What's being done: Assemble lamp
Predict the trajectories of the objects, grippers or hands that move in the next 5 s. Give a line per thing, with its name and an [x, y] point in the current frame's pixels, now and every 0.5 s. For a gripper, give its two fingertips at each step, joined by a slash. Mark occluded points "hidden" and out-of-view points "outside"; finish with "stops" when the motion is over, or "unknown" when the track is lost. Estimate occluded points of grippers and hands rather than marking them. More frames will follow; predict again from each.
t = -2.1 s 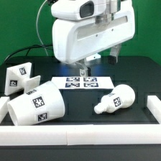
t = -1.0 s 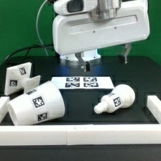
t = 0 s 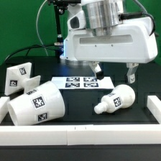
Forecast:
white lamp bulb: [116, 99] [116, 99] [118, 100] [120, 99] [118, 91] [117, 83] [118, 80] [122, 80] [119, 81] [118, 84] [120, 85]
gripper: [102, 79]/[127, 82] [99, 86]/[122, 90] [109, 102]/[128, 106] [112, 102]/[126, 105] [107, 86]/[116, 90] [112, 85]/[115, 89] [122, 79]/[113, 84] [127, 79]/[117, 85] [122, 78]/[112, 85] [120, 82]/[110, 89] [121, 82]/[112, 89]

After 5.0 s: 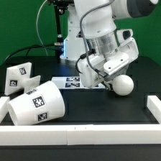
gripper: [121, 82]/[112, 89] [124, 80]/[108, 91] [121, 70]/[105, 81] [113, 59]/[103, 69] [92, 60]/[96, 67] [87, 61]/[101, 63] [68, 59]/[93, 55] [69, 62]/[94, 54] [62, 65]/[80, 56] [59, 66]/[77, 57] [31, 67]/[50, 63]

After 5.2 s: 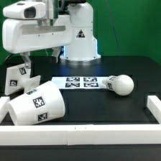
white square lamp base: [21, 80] [21, 80] [21, 80] [21, 80] [21, 80] [21, 80] [20, 79] [19, 79] [19, 79] [17, 78] [16, 78]
white lamp shade: [37, 104] [37, 104] [37, 104] [37, 104] [37, 104] [37, 104] [38, 107] [38, 110] stops
gripper: [31, 67]/[51, 63] [25, 72]/[48, 70] [36, 77]/[60, 74] [25, 73]/[47, 72] [28, 75]/[50, 72] [28, 79]/[49, 75] [28, 86]/[45, 79] [27, 86]/[44, 79] [23, 84]/[41, 77] [25, 88]/[44, 84] [25, 89]/[44, 85]

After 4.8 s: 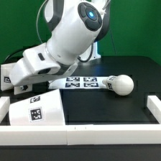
gripper: [24, 89]/[43, 85] [23, 87]/[42, 84] [22, 88]/[40, 85] [21, 80]/[41, 78] [19, 80]/[40, 78] outside/[23, 62] outside/[23, 62] outside/[24, 65] outside/[24, 67] [1, 69]/[26, 72] [3, 75]/[28, 77]

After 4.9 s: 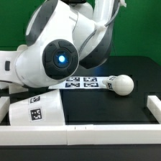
white square lamp base: [14, 77] [13, 77] [13, 77] [13, 77] [13, 77] [13, 77] [15, 68] [25, 56] [44, 56] [65, 58] [83, 65]
white lamp shade: [38, 111] [38, 111] [40, 111] [43, 110] [46, 110] stops
gripper: [2, 74]/[27, 77] [2, 78]/[26, 80] [2, 78]/[26, 80] [6, 77]/[29, 80] [6, 78]/[29, 80] [10, 78]/[24, 79] [14, 65]/[29, 67] [18, 56]/[34, 58] [50, 48]/[66, 50] [58, 49]/[76, 51] [92, 59]/[111, 59]

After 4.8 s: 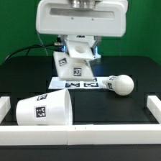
white square lamp base: [74, 62] [98, 69] [111, 80] [129, 97] [137, 105] [136, 105] [134, 106] [139, 106] [142, 104] [126, 100] [125, 100]
gripper: [71, 54]/[89, 55] [105, 58]/[126, 58] [98, 64]/[119, 65] [129, 91]/[151, 90] [131, 94]/[153, 93] [127, 93]/[148, 92] [128, 95]/[149, 93] [133, 103]/[153, 101] [140, 105]/[159, 103] [120, 95]/[138, 94] [117, 96]/[135, 92]

